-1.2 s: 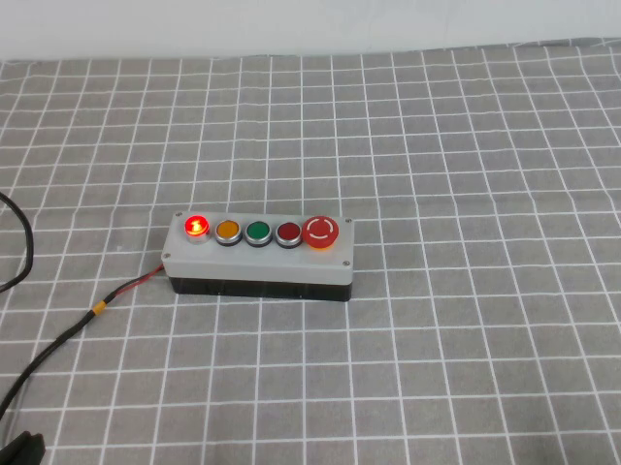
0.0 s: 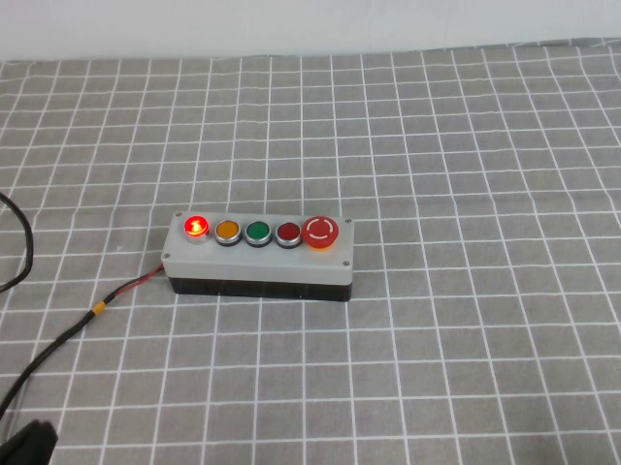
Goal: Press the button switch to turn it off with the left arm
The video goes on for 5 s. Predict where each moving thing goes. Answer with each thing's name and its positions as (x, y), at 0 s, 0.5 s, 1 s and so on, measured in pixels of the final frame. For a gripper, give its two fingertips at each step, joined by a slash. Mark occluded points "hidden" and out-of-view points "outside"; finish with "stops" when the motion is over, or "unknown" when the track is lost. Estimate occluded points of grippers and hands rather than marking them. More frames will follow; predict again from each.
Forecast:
robot's left gripper: (45, 442)/(45, 442) (24, 396)/(24, 396) (94, 367)/(94, 367) (149, 233)/(149, 233) (185, 203)/(185, 203) (204, 215)/(204, 215) (204, 216)/(204, 216) (200, 211)/(200, 211) (119, 164)/(119, 164) (25, 295)/(25, 295) (29, 353)/(29, 353)

